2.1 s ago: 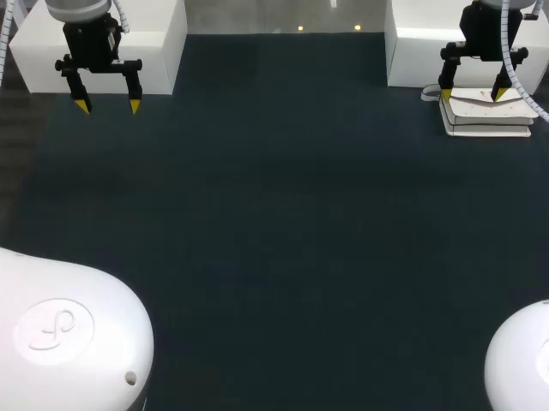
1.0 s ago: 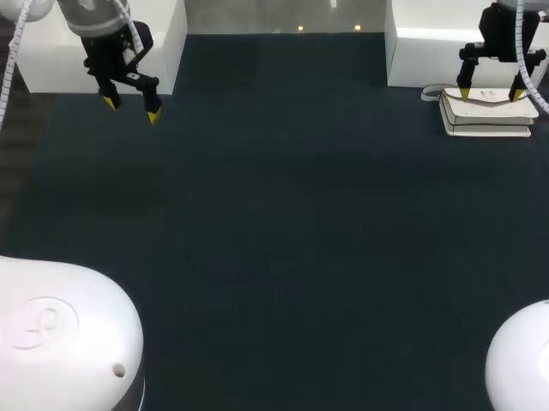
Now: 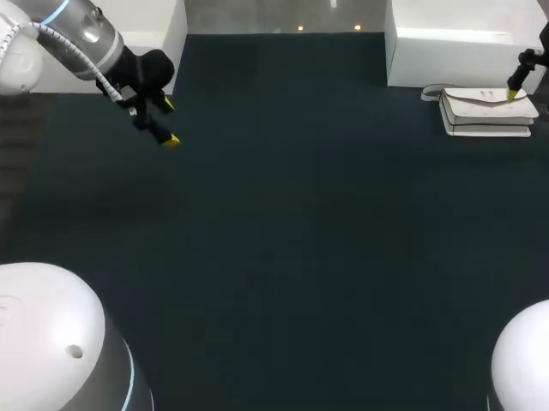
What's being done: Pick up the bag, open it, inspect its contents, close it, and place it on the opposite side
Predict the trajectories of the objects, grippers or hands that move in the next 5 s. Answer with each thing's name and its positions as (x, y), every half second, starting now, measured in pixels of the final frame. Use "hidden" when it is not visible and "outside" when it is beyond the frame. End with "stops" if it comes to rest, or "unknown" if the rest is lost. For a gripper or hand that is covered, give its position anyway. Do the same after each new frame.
robot's left gripper: (169, 122) (179, 128) (188, 127) stops
robot's right gripper: (533, 102) (539, 103) (541, 103) (545, 104) (547, 105) (544, 103) (538, 101) (529, 97) (512, 98) (519, 96) (539, 98)

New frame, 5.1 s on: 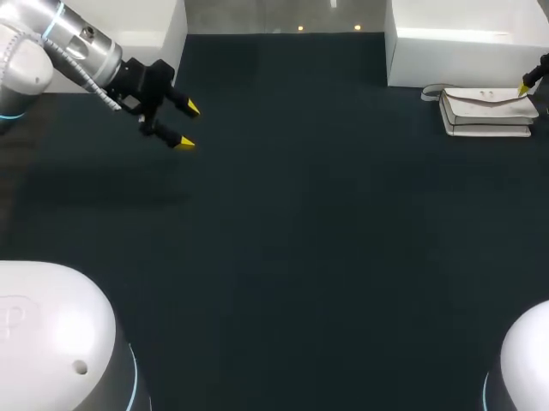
white handbag: (487, 111) (487, 111) (487, 111) (486, 111) (477, 113) (462, 118) (451, 122) (439, 125) (416, 137) (394, 149) (375, 156)
robot's right gripper: (538, 100) (540, 104) (533, 104) (528, 105) (526, 107) (506, 110) (497, 111) (485, 112) (459, 123) (432, 137) (425, 141)

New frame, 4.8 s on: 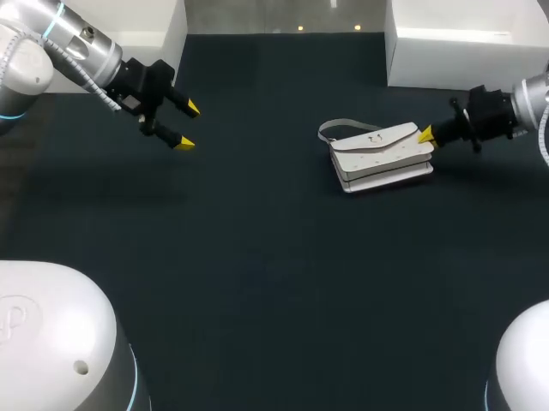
white handbag: (380, 156) (368, 157) (352, 160) (329, 162) (310, 162) (292, 162) (283, 161) stops
robot's right gripper: (425, 141) (426, 142) (395, 155) (375, 165) (357, 160) (338, 160) (328, 160) (330, 156) (347, 136) stops

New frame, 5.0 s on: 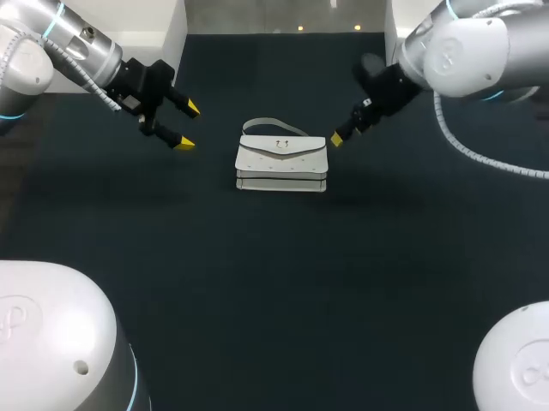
robot's left gripper: (190, 126) (190, 126) (190, 126) (190, 126) (199, 118) (209, 117) (215, 117) (229, 123) (232, 125) (233, 125) (237, 131)
robot's right gripper: (351, 133) (349, 137) (346, 142) (339, 130) (328, 141) (320, 152) (320, 155) (308, 164) stops

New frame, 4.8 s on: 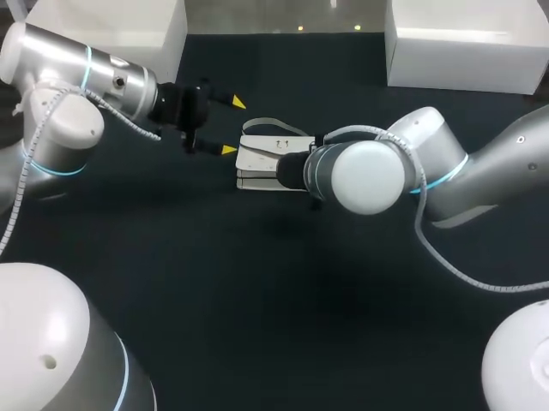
robot's left gripper: (234, 126) (243, 137) (254, 146) (259, 144) (261, 145) (264, 145) (266, 144) (264, 129) (259, 117) (263, 127) (267, 127)

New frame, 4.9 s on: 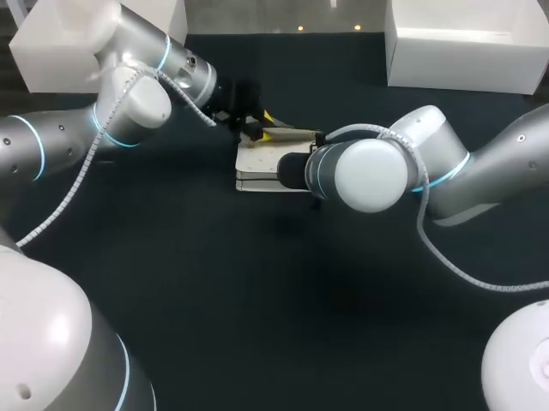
white handbag: (280, 158) (280, 154) (279, 149) (278, 144) (272, 141) (267, 140) (268, 139) (271, 137) (271, 136) (273, 135) (276, 133)
robot's left gripper: (267, 127) (268, 125) (269, 122) (264, 106) (257, 100) (253, 98) (253, 96) (257, 93) (256, 91) stops
robot's right gripper: (309, 168) (309, 168) (309, 167) (305, 159) (308, 150) (306, 137) (298, 130) (290, 120) (293, 119) (292, 127) (297, 131)

